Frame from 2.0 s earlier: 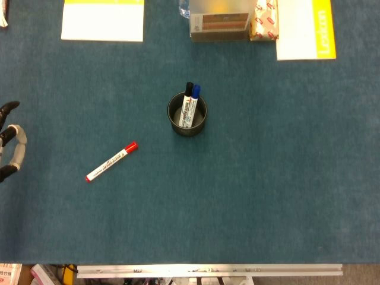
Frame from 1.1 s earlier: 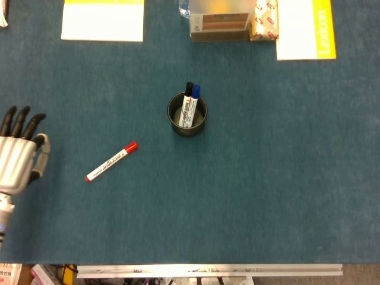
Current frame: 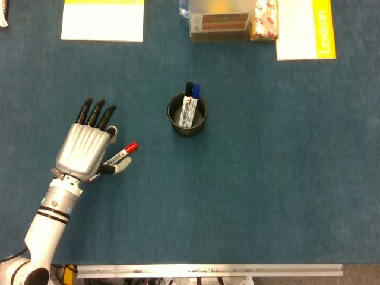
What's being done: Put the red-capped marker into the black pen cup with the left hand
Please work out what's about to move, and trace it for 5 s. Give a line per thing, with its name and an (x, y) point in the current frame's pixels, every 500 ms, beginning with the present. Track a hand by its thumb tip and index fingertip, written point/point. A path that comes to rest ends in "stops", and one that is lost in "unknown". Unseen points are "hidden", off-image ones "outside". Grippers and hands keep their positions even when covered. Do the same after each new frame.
red-capped whiteboard marker: (112, 162) (112, 162) (112, 162) (112, 162) (112, 162) (112, 162) (112, 161) (110, 161) (104, 160) stops
left robot hand: (131, 158)/(112, 142) (131, 160)/(119, 138) (134, 163)/(122, 142) (128, 170)/(117, 148) (123, 175)/(112, 153) (114, 174)/(104, 153) (106, 173)/(98, 153) (98, 174)/(90, 153) (89, 172)/(84, 151) (87, 169)/(84, 148) (91, 170)/(89, 150)

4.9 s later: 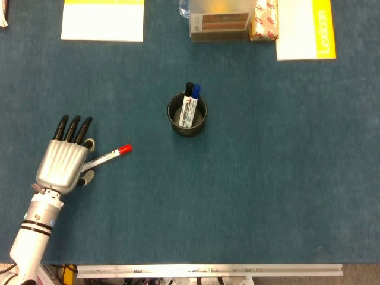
red-capped whiteboard marker: (102, 159) (101, 157) (99, 152) (99, 153) (99, 153) (99, 153) (99, 153) (99, 153) (99, 154) (99, 155) (99, 158)
left robot hand: (93, 171)/(91, 151) (84, 167)/(81, 147) (81, 159)/(79, 140) (110, 163)/(106, 144) (128, 160)/(116, 144) (124, 157)/(113, 144) (117, 156)/(110, 146) (114, 154)/(107, 148) (117, 154)/(107, 149) (117, 155)/(107, 150) (115, 158)/(108, 153)

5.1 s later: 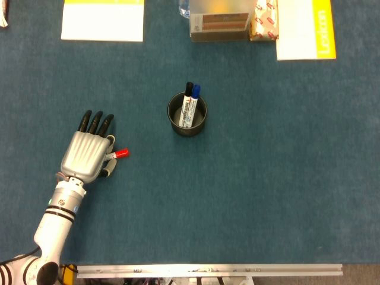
red-capped whiteboard marker: (99, 159) (102, 159) (114, 147) (126, 125) (139, 107) (157, 96) (177, 93) (190, 97) (198, 104) (196, 106) (195, 107)
left robot hand: (115, 159)/(109, 153) (118, 160)/(112, 153) (129, 148)/(123, 142) (140, 128)/(134, 121) (153, 107)/(148, 101) (166, 97)/(161, 90) (183, 94)/(179, 87) (197, 97)/(194, 90) (205, 104)/(201, 91) (208, 114)/(198, 66) (195, 122)/(194, 78)

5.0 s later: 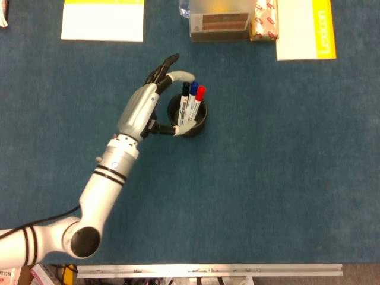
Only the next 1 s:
left robot hand: (195, 122)/(194, 78) (116, 143)/(121, 123) (54, 160)/(55, 144)

